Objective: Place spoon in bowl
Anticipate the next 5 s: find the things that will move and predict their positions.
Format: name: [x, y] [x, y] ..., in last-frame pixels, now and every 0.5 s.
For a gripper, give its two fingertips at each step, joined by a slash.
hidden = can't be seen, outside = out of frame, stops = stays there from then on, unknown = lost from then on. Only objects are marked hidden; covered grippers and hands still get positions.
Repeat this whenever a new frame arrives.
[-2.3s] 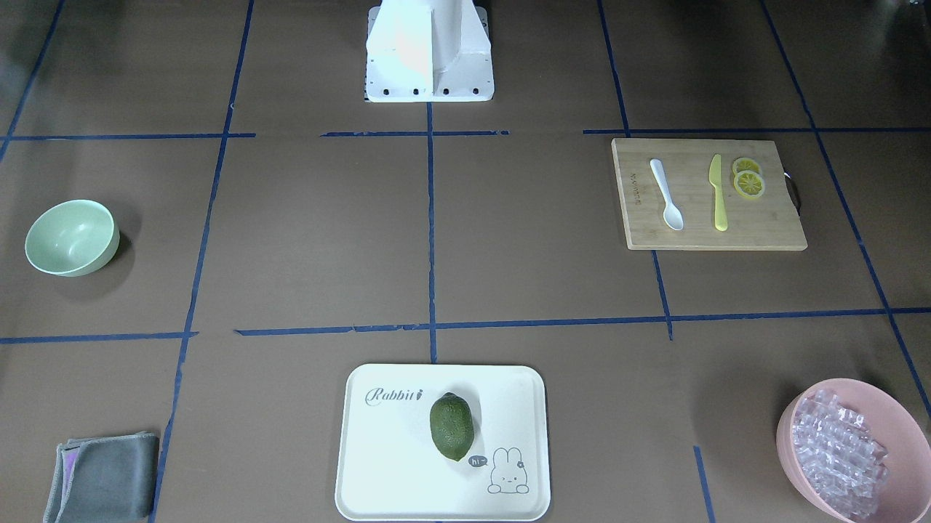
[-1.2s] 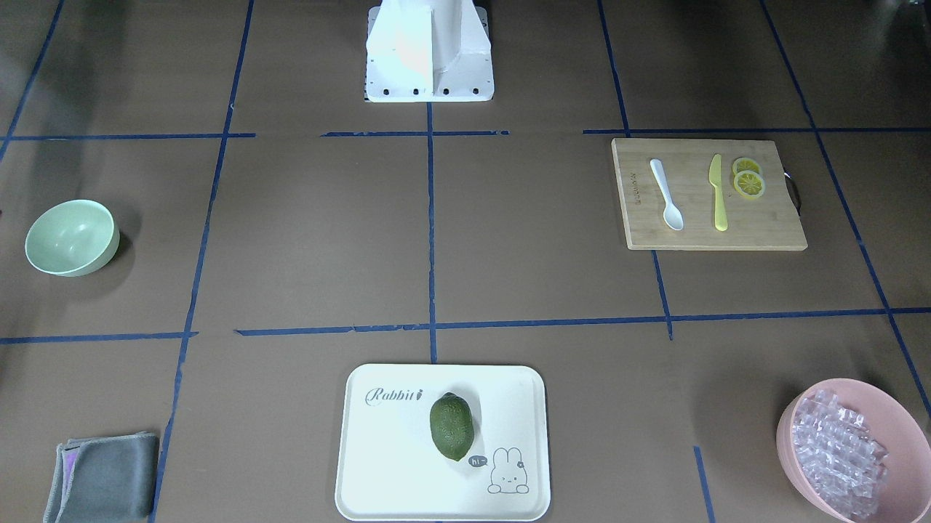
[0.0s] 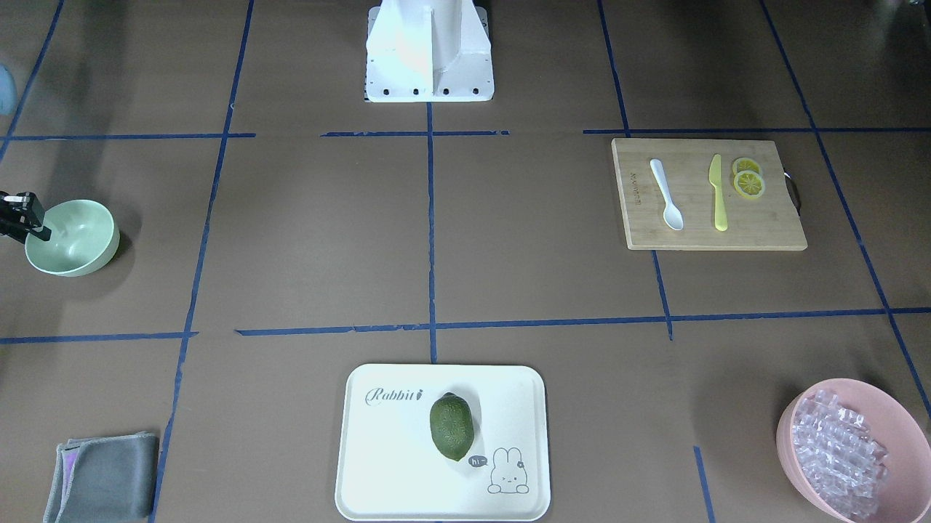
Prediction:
mint green bowl: [71, 238] [122, 237] [230, 233] [348, 225] [414, 214] [437, 211] stops
robot's right gripper: [54, 236]/[36, 240] [68, 240]/[66, 240] [188, 243]/[185, 243] [338, 221]/[336, 221] [401, 208]/[399, 207] [413, 209]/[411, 209] [422, 212]/[395, 207] [403, 222]/[352, 215] [250, 252]/[188, 253] [37, 223]/outside outside

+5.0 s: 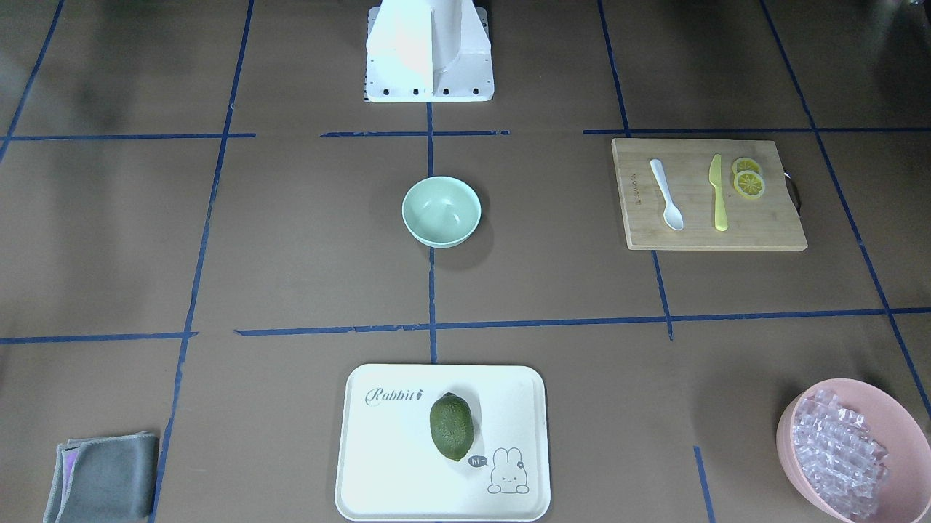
white plastic spoon: [666, 198] [666, 198] [666, 198] [666, 198] [666, 198] [666, 198] [666, 198] [654, 194] [622, 186] [590, 177] [543, 177]
robot's left gripper: outside [915, 217]/[858, 209] [810, 214]/[761, 212] [730, 207]/[684, 208] [698, 199]/[655, 200] [688, 200]/[656, 200] [680, 198]/[656, 199] [670, 199]/[661, 199] [666, 197]/[659, 197] [627, 183]/[619, 181] [531, 178]/[523, 175]

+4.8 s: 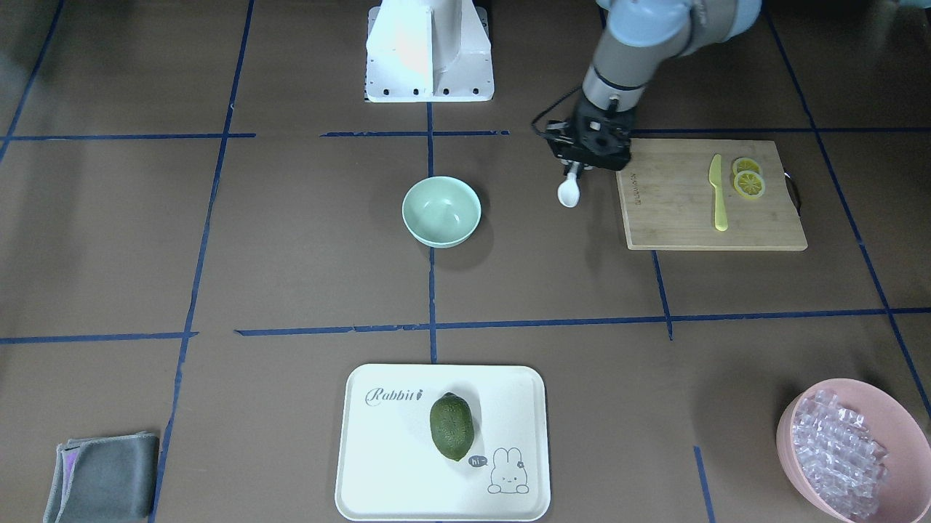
white plastic spoon: [573, 173] [512, 182] [450, 190] [448, 195] stops
robot's left gripper: [580, 177]/[572, 175] [484, 192]/[476, 190] [457, 197]/[450, 195] [455, 201]/[437, 196] [492, 217]/[442, 203] [606, 235]/[553, 218] [768, 209]/[710, 194] [925, 167]/[869, 156] outside outside outside

